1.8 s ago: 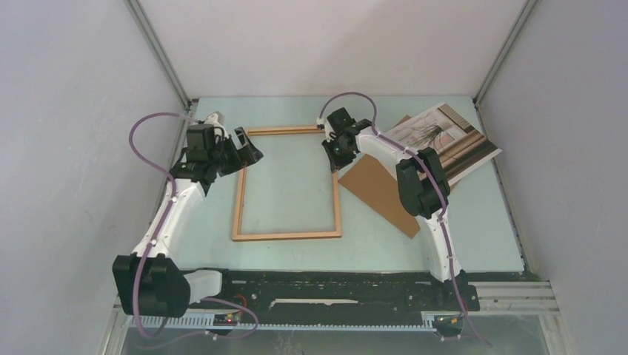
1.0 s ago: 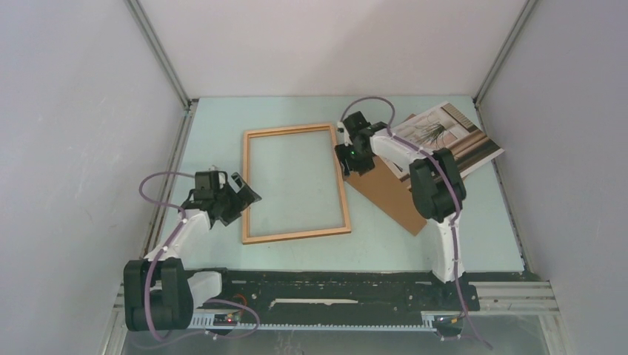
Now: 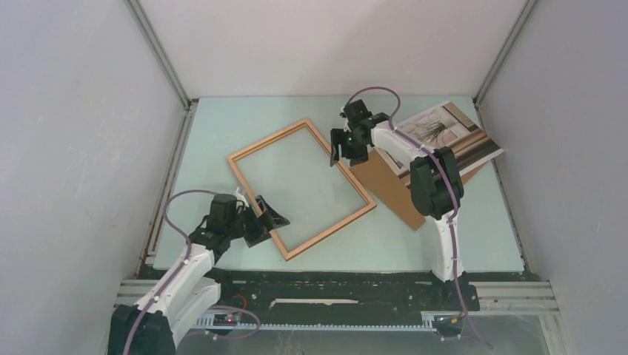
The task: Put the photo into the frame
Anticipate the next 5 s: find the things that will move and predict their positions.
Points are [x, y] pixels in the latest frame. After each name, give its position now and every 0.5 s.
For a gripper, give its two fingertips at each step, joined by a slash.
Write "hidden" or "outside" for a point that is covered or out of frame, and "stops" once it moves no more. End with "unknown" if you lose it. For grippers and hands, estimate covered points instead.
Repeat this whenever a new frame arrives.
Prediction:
robot's left gripper: [272, 235]/[288, 222] [267, 227]/[281, 216] [258, 226]/[269, 216] [256, 227]/[268, 217] [260, 219]/[279, 207] [265, 217]/[284, 206] [261, 219]/[279, 207] [260, 222]/[278, 209] [265, 223]/[282, 209] [260, 226]/[279, 213] [247, 187]/[270, 178]
robot's right gripper: [333, 164]/[351, 164] [359, 186]/[374, 189] [358, 220]/[366, 225] [353, 215]/[358, 219] [370, 194]/[380, 201] [368, 195]/[375, 200] [367, 195]/[375, 199] [360, 196]/[368, 200] [355, 196]/[363, 201] [364, 204]/[378, 211] [352, 213]/[358, 217]

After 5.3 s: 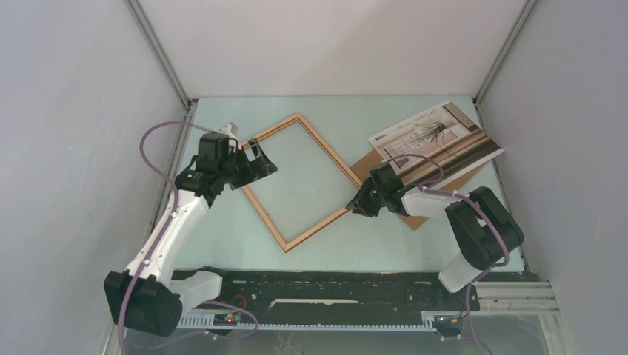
wooden picture frame: [294, 181] [293, 180] [293, 180] [289, 185] [281, 196] stops
robot's left gripper: [252, 177]/[275, 168] [241, 138]/[259, 123] [238, 120]/[253, 104] [239, 146]/[253, 128] [228, 185]/[244, 166] [219, 175]/[237, 158] [215, 173]/[228, 153] [217, 172]/[229, 152] stops
robot's right gripper: [349, 206]/[354, 210] [341, 203]/[351, 207] [339, 203]/[350, 207] [339, 202]/[350, 207] [336, 205]/[347, 210] [344, 204]/[356, 208] [351, 193]/[359, 200] [351, 175]/[357, 181] [352, 177]/[358, 182] [344, 178]/[351, 184] [341, 180]/[349, 186]

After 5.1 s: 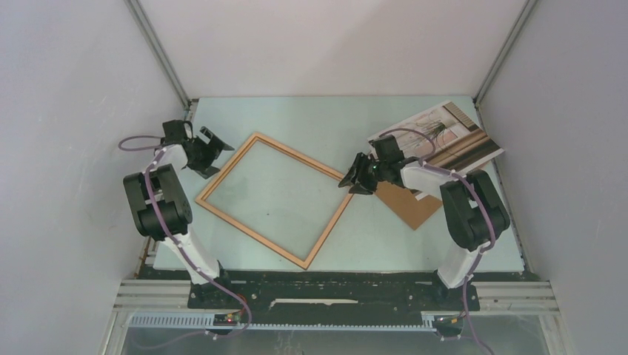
robot's left gripper: [220, 169]/[232, 149] [211, 175]/[228, 159] [218, 178]/[234, 162] [208, 173]/[225, 156] [202, 175]/[219, 157] [202, 179]/[219, 161] [203, 178]/[220, 160] [203, 178]/[220, 161] [204, 180]/[222, 162] [210, 172]/[225, 154] [227, 183]/[237, 164]
robot's right gripper: [340, 185]/[349, 191] [342, 209]/[355, 213] [336, 208]/[348, 211] [349, 201]/[367, 200] [267, 222]/[282, 212] [256, 232]/[265, 222] [254, 236]/[260, 227] [253, 235]/[256, 229] [257, 233]/[257, 233] stops

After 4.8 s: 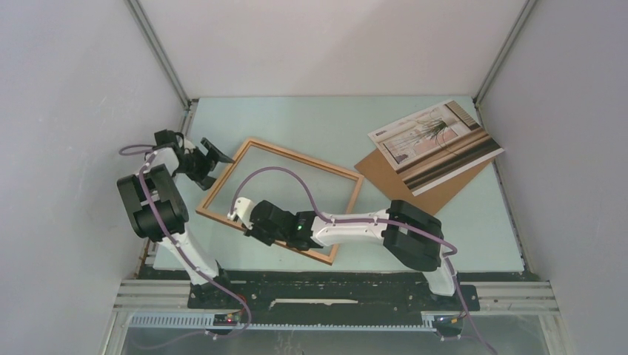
wooden picture frame: [284, 199] [288, 199] [291, 199] [292, 199] [294, 194] [294, 191] [295, 189] [304, 193] stops
robot's left gripper: [222, 182]/[234, 162] [230, 180]/[238, 164] [232, 177]/[242, 160] [235, 191]/[246, 173] [241, 183]/[246, 175] [242, 174]/[245, 168] [240, 166]/[243, 162] [249, 171]/[251, 167] [250, 174]/[251, 170] stops
robot's right gripper: [256, 229]/[256, 229] [260, 229]/[260, 229] [264, 231]/[264, 231] [266, 236]/[266, 236] [270, 234]/[270, 234] [271, 230]/[271, 230] [270, 227]/[270, 227] [270, 232]/[285, 210] [314, 201]/[336, 195] [383, 200]/[399, 210] [376, 205]/[380, 211]

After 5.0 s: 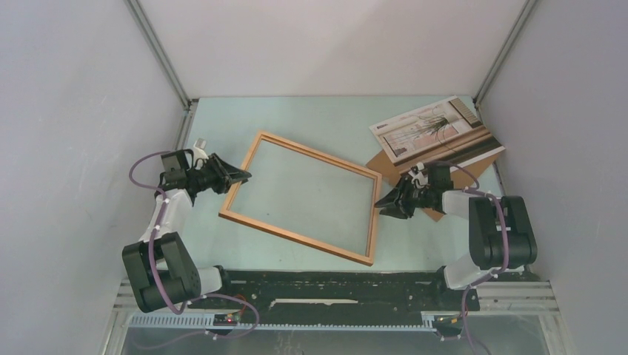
wooden picture frame: [307, 196] [306, 195] [306, 195] [306, 196] [307, 200] [307, 209] stops
robot's left gripper: [248, 178]/[250, 175] [248, 175]/[249, 172] [248, 175]/[249, 173] [247, 178]/[249, 175] [244, 186]/[246, 183] [233, 205]/[248, 191] stops
robot's right gripper: [376, 204]/[380, 210] [377, 193]/[380, 197] [363, 192]/[365, 198] [353, 195]/[353, 195] [356, 192]/[356, 192] [356, 192]/[356, 192] [354, 189]/[354, 189] [349, 188]/[349, 188] [348, 190]/[348, 190] [348, 193]/[348, 193] [347, 196]/[347, 196]

